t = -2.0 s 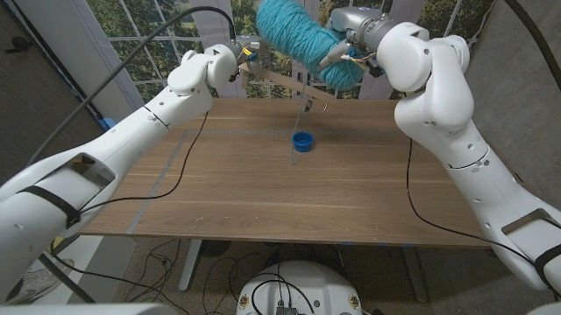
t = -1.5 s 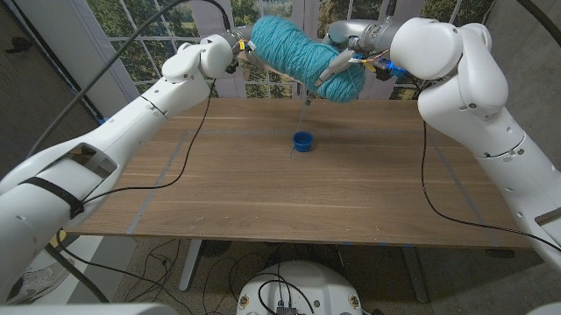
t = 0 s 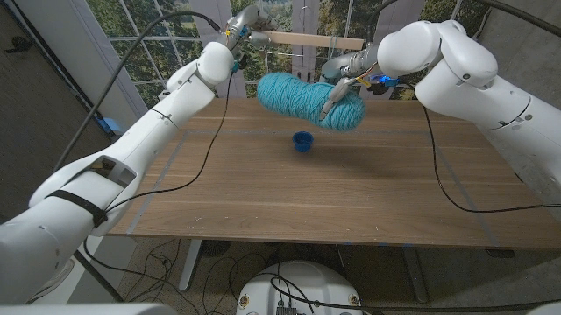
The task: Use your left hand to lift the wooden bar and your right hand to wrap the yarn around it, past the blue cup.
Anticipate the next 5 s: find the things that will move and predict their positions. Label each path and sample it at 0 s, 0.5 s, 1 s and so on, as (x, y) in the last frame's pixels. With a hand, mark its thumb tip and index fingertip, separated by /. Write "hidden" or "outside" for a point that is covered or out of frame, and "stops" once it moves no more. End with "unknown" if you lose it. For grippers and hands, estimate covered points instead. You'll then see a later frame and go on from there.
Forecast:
wooden clip hanger: (311, 42) (314, 33) (314, 29) (312, 28) (311, 28) (314, 31) (313, 41) (313, 52) (311, 65) (310, 77) (307, 86)
turquoise yarn skein: (310, 101) (312, 106) (323, 113) (342, 120) (360, 124) (373, 114) (375, 87) (377, 60) (376, 40) (363, 30) (353, 27)
left robot hand: (273, 44)/(277, 28) (276, 42)/(277, 27) (276, 42)/(276, 27) (274, 43)/(275, 27) (273, 44)/(275, 29) (276, 48)/(279, 32) (275, 55)/(278, 40) (273, 62)/(278, 48) (272, 71)/(278, 57) (270, 80)/(279, 66) (267, 86)/(277, 73)
right robot hand: (320, 120)/(316, 90) (321, 123)/(316, 95) (330, 127)/(326, 100) (345, 131)/(343, 105) (360, 133)/(358, 108) (369, 123)/(371, 100) (370, 102)/(374, 78) (371, 80)/(376, 57) (370, 64)/(374, 41) (362, 57)/(362, 29) (353, 52)/(353, 22)

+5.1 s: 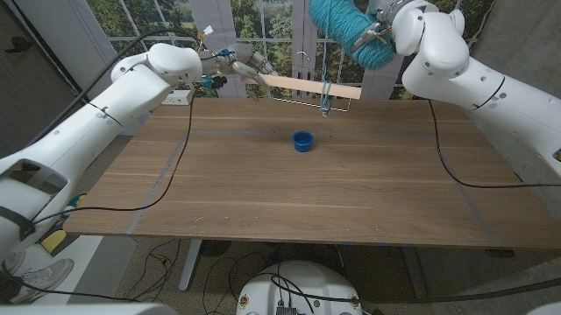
wooden clip hanger: (306, 88) (302, 90) (301, 90) (301, 87) (304, 78) (307, 67) (310, 56) (313, 49) (313, 47) (314, 44) (311, 49)
turquoise yarn skein: (351, 27) (348, 38) (357, 36) (364, 38) (365, 56) (364, 79) (361, 106) (351, 118) (347, 120) (343, 121) (347, 111)
left robot hand: (266, 88)/(277, 74) (266, 90)/(274, 77) (267, 88)/(275, 76) (268, 85)/(276, 73) (270, 77)/(277, 64) (272, 70)/(277, 56) (275, 65)/(278, 50) (277, 62)/(280, 45) (277, 61)/(280, 44) (276, 60)/(280, 44) (275, 66)/(277, 49)
right robot hand: (352, 51)/(352, 20) (349, 57)/(349, 25) (358, 55)/(355, 21) (366, 58)/(361, 21) (372, 75)/(363, 37) (376, 97)/(365, 59) (375, 123)/(365, 86) (365, 133)/(357, 100) (356, 131)/(354, 103) (348, 129)/(351, 105) (349, 122)/(354, 99)

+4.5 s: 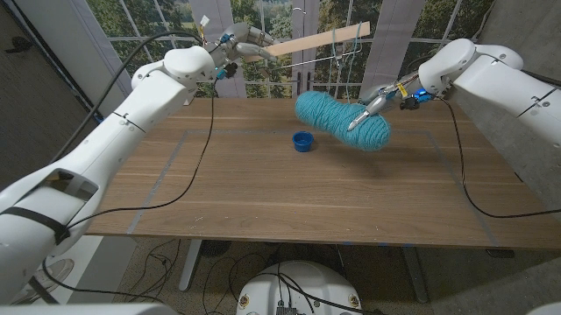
wooden clip hanger: (314, 44) (311, 49) (309, 54) (306, 61) (301, 69) (291, 78) (283, 87) (276, 95) (272, 105) (269, 116) (266, 128)
turquoise yarn skein: (343, 121) (347, 111) (351, 102) (356, 93) (364, 75) (370, 65) (372, 67) (367, 75) (362, 86) (360, 99) (357, 111)
left robot hand: (276, 60)/(280, 44) (275, 66)/(277, 49) (274, 72)/(275, 55) (271, 80)/(273, 63) (266, 89)/(268, 73) (259, 96)/(261, 82) (253, 103)/(254, 90) (248, 110)/(248, 97) (244, 117)/(244, 105) (240, 126)/(241, 114) (237, 136)/(237, 123)
right robot hand: (348, 129)/(351, 105) (349, 122)/(354, 99) (350, 114)/(357, 92) (352, 106)/(362, 85) (357, 95)/(367, 75) (361, 89)/(374, 68) (363, 92)/(375, 71) (365, 100)/(371, 78) (364, 110)/(367, 87) (361, 120)/(363, 97) (359, 131)/(360, 108)

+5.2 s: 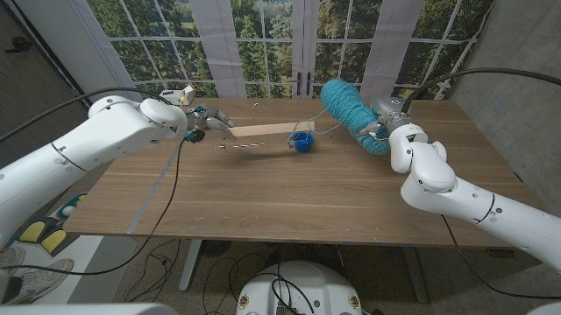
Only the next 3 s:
wooden clip hanger: (265, 132) (263, 140) (259, 144) (256, 152) (256, 161) stops
turquoise yarn skein: (356, 116) (355, 129) (356, 139) (356, 145) (355, 147) (352, 143) (349, 138)
left robot hand: (236, 139)/(236, 126) (235, 145)/(236, 132) (234, 149)/(235, 135) (236, 149)/(235, 134) (240, 144)/(235, 128) (241, 140)/(232, 121) (242, 135)/(228, 114)
right robot hand: (358, 135)/(359, 112) (357, 146)/(357, 123) (356, 154)/(357, 131) (356, 158)/(358, 137) (354, 159)/(357, 138) (350, 155)/(354, 135) (346, 151)/(351, 131)

